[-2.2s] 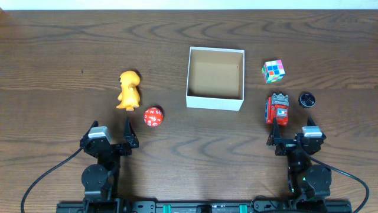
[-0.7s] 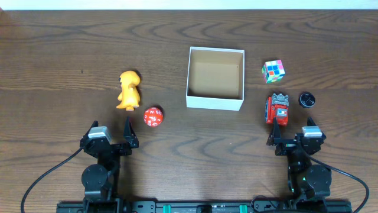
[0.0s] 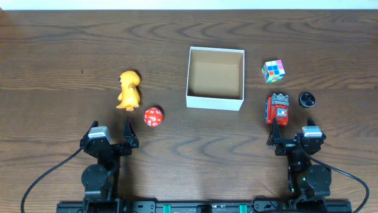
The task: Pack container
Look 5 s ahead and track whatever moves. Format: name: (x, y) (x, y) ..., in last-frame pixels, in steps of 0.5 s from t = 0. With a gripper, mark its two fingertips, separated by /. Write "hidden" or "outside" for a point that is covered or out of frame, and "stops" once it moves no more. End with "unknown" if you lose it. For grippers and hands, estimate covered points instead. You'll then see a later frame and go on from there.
robot's right gripper: (276, 118)/(308, 118) (276, 118)/(308, 118) (276, 118)/(308, 118) (276, 118)/(308, 118) (276, 118)/(308, 118) (276, 118)/(308, 118) (277, 117)/(309, 117) (309, 88)/(345, 97) (286, 54)/(319, 57) (273, 78)/(303, 82) (272, 93)/(301, 98)

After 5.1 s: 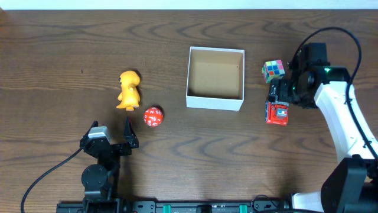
red toy truck: (277, 109) (277, 109) (277, 109) (277, 108) (268, 68) (245, 45) (215, 57) (211, 77) (219, 85) (226, 83) (229, 83)
robot's right gripper: (271, 95)/(299, 100) (267, 108)/(293, 113) (269, 110)/(289, 113) (272, 107)/(286, 109) (274, 72)/(290, 75) (234, 38)/(250, 38) (201, 61)/(217, 61) (205, 81)/(220, 82) (212, 84)/(227, 85) (219, 83)/(234, 84) (223, 82)/(238, 83)

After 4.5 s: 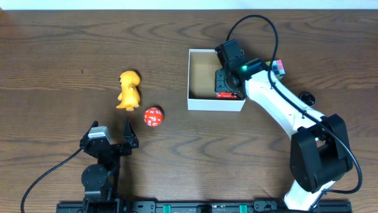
robot's right gripper: (219, 83)/(234, 84) (223, 82)/(238, 83) (223, 86)/(238, 86) (221, 87)/(236, 88) (221, 90)/(236, 91) (219, 90)/(239, 90) (215, 57)/(235, 57) (268, 57)/(293, 57) (281, 57)/(308, 54) (266, 70)/(291, 66) (263, 69)/(287, 65)

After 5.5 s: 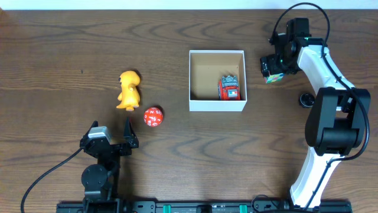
multicolored puzzle cube: (273, 71) (273, 71) (273, 71) (269, 65) (257, 42) hidden hidden hidden (226, 69) stops
robot's right gripper: (263, 70)/(285, 67) (265, 69)/(283, 67) (266, 69)/(281, 67) (263, 68)/(277, 67) (256, 34)/(272, 32) (226, 31)/(242, 26) (221, 45)/(237, 41) (216, 54)/(232, 52) (215, 64)/(231, 61) (212, 59)/(227, 56) (216, 65)/(231, 62)

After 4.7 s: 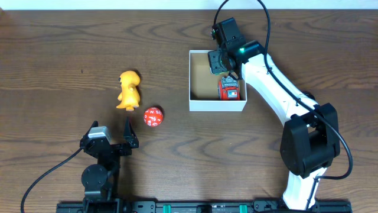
robot's right gripper: (213, 61)/(228, 58) (219, 65)/(234, 62) (222, 66)/(237, 63) (221, 66)/(240, 63) (218, 59)/(234, 57) (215, 65)/(219, 64) (214, 68)/(217, 68) (214, 70)/(215, 70) (214, 71)/(214, 71) (220, 66)/(220, 66) (213, 53)/(217, 53)

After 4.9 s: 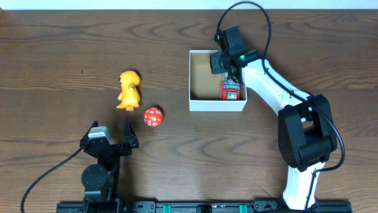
robot's right gripper: (218, 61)/(220, 61) (208, 29)/(222, 27) (273, 49)/(301, 55) (308, 80)/(336, 97) (301, 89)/(326, 104) (306, 85)/(330, 96) (295, 95)/(317, 105) (297, 96)/(312, 103) (299, 89)/(313, 95) (298, 85)/(318, 91) (298, 88)/(318, 94)

